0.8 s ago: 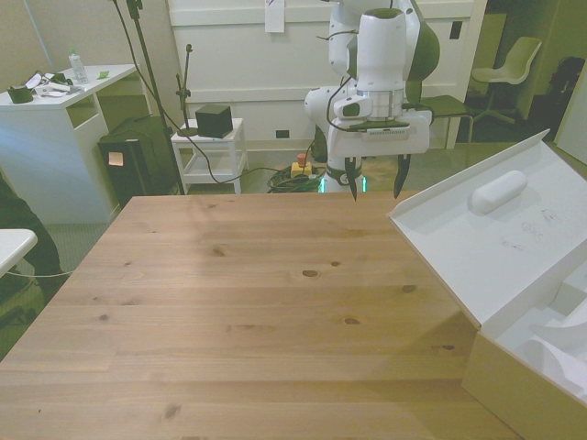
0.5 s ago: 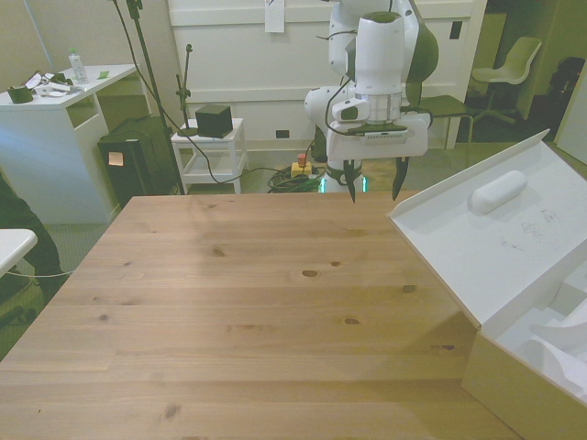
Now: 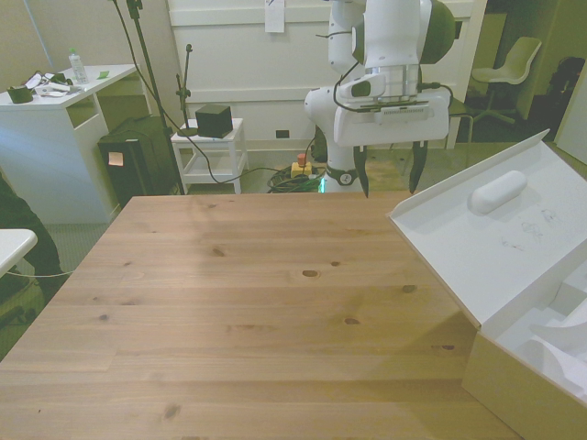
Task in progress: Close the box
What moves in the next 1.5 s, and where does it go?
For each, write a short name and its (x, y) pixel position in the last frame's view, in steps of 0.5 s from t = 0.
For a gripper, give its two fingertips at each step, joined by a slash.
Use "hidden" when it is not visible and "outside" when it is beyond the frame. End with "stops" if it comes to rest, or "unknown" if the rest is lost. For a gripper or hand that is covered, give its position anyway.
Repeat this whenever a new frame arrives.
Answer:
cardboard box with hinged lid: (519, 275) (526, 277) (533, 298) (539, 348)
gripper: (369, 193)/(410, 189) (409, 197)/(456, 190) (486, 171)/(536, 170) (498, 197)/(552, 197)

